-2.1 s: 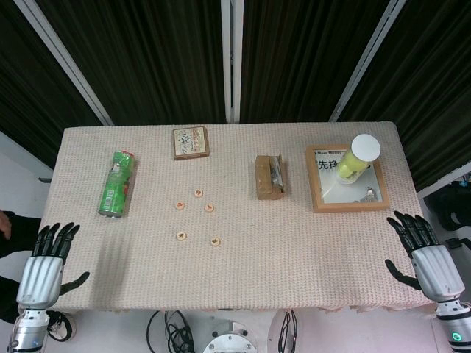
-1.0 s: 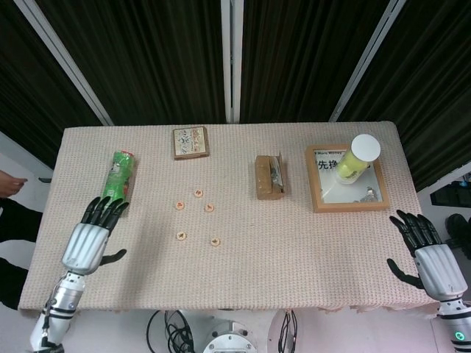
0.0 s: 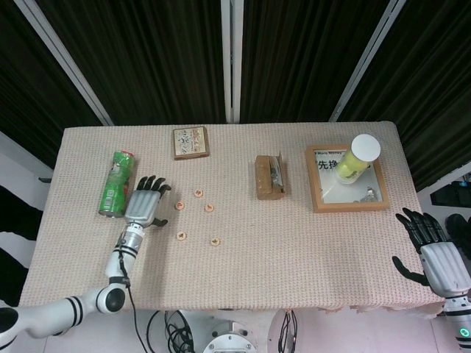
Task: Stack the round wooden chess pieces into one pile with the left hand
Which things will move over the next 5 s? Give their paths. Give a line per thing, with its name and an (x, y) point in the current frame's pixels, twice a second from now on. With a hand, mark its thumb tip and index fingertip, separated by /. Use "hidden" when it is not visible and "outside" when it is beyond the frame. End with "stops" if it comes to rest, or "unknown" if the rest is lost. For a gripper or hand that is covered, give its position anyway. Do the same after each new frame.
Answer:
round wooden chess piece, red character: (180, 205) (180, 205) (180, 205) (180, 205) (181, 210) (182, 220) (182, 233) (182, 235) (182, 235) (182, 236) hidden
left robot hand: (167, 221)/(170, 189) (177, 218)/(182, 193) (180, 211)/(182, 197) (179, 210)/(181, 200) (179, 215)/(181, 204) (180, 226)/(182, 214) (181, 239)/(184, 228) (180, 240)/(184, 229) (180, 240)/(184, 228) (180, 240)/(185, 228) (186, 229)/(192, 215)

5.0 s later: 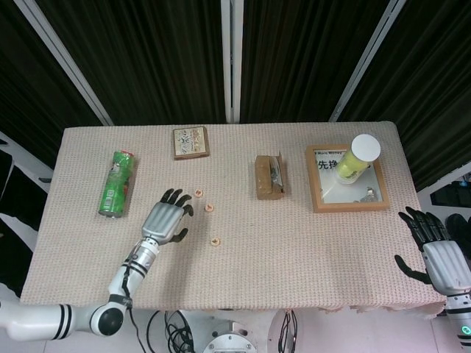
round wooden chess piece, red character: (199, 193) (199, 193) (199, 193) (199, 193) (199, 193) (196, 193) (196, 206) (183, 232) stops
left robot hand: (186, 229)/(192, 215) (189, 201)/(193, 185) (195, 197)/(198, 182) (196, 199)/(197, 185) (199, 199)/(201, 188) (197, 199)/(197, 188) (197, 211)/(199, 200) (183, 238)/(185, 227) stops

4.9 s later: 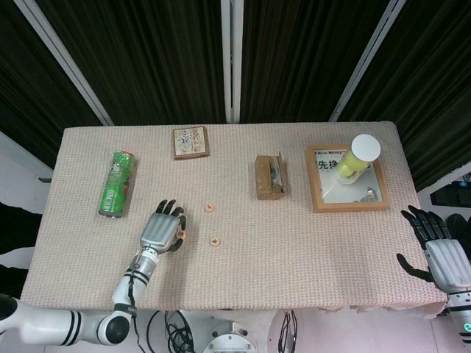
round wooden chess piece, black character: (216, 241) (216, 241) (216, 241) (216, 241) (216, 241) (216, 241) (216, 241) (215, 242) (214, 243) (200, 238) (183, 234)
left robot hand: (181, 240)/(183, 229) (182, 240)/(185, 229) (180, 240)/(183, 229) (190, 246)/(197, 227) (203, 250)/(212, 228) (211, 250)/(217, 232) (212, 249)/(215, 236) (213, 248)/(216, 237) (213, 248)/(216, 238) (200, 244)/(203, 232) (183, 239)/(185, 228)
right robot hand: (398, 254)/(403, 211) (399, 254)/(403, 211) (399, 254)/(403, 211) (400, 254)/(404, 211) (407, 253)/(414, 209) (412, 252)/(421, 208) (411, 252)/(421, 207) (411, 252)/(421, 207) (411, 252)/(420, 208) (408, 253)/(416, 209) (405, 254)/(413, 210)

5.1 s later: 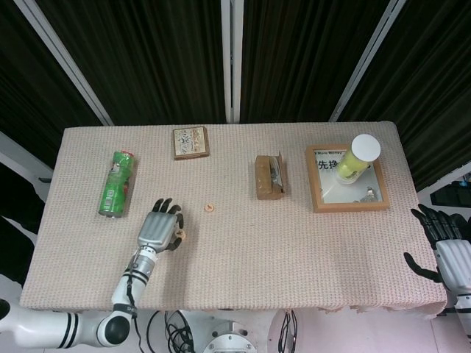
left robot hand: (180, 238)/(181, 227) (181, 239)/(183, 228) (182, 240)/(183, 229) (181, 240)/(184, 228) (183, 239)/(187, 223) (191, 229)/(195, 213) (198, 217)/(200, 201) (197, 213)/(198, 196) (205, 214)/(205, 198) (208, 213)/(208, 200) (208, 212)/(207, 203)

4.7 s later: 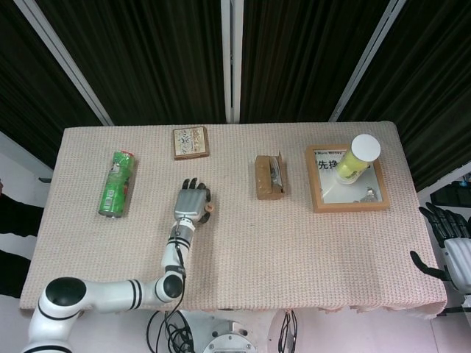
round wooden chess piece, red character: (210, 208) (209, 208) (207, 207) (196, 219) (186, 230) (182, 235) stops
left robot hand: (209, 213)/(209, 201) (207, 212)/(205, 204) (205, 212)/(204, 203) (194, 224)/(193, 214) (184, 235)/(183, 225) (180, 240)/(179, 230) (179, 239)/(178, 229) (177, 239)/(177, 228) (175, 238)/(177, 217) (141, 234)/(143, 194) (67, 257)/(62, 208)
right robot hand: (411, 252)/(420, 208) (411, 252)/(419, 207) (410, 252)/(417, 208) (407, 253)/(413, 210) (404, 254)/(410, 211) (403, 254)/(408, 212) (404, 254)/(409, 211) (405, 254)/(410, 211) (405, 254)/(411, 211) (398, 256)/(401, 214) (389, 259)/(387, 218)

